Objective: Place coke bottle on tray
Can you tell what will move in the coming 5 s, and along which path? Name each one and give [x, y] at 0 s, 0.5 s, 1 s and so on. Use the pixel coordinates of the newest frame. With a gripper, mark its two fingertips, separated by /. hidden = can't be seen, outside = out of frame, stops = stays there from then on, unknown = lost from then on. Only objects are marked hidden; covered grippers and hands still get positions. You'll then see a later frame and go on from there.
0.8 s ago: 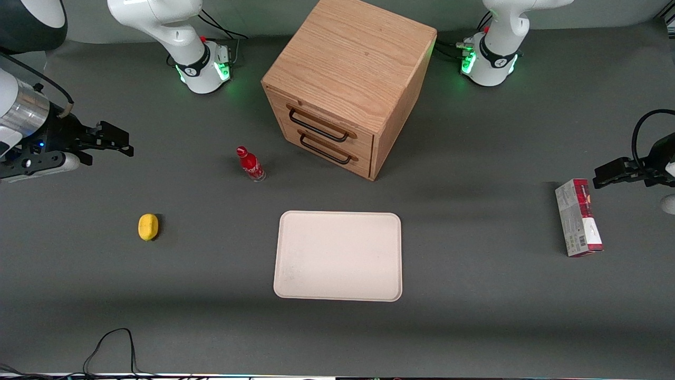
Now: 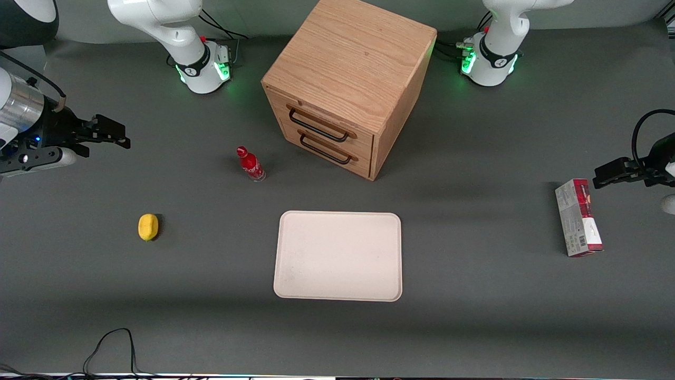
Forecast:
gripper: [90, 153]/[128, 145] [88, 153]/[126, 145] [143, 131]/[184, 125] [178, 108]/[219, 102] [210, 130]/[246, 126] [222, 145]/[254, 141] [227, 148]/[256, 143] [228, 150]/[257, 144] [231, 150]/[255, 146] [239, 150]/[248, 148] [237, 152]/[247, 150]

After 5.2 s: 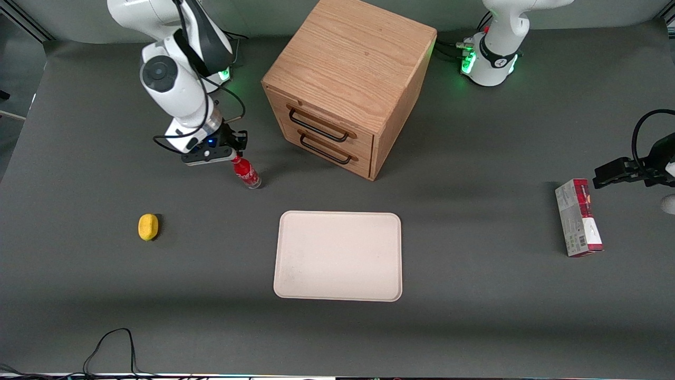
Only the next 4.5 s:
red coke bottle: [245, 171] [216, 161] [231, 197] [278, 246] [287, 266] stops
gripper: [230, 155]/[240, 154] [194, 138]/[205, 137] [212, 186]/[224, 186] [271, 238]/[282, 240] [278, 255]/[288, 256] [275, 256]/[290, 258] [266, 254]/[299, 259] [239, 238]/[274, 241] [155, 180]/[193, 176] [125, 146]/[162, 138]

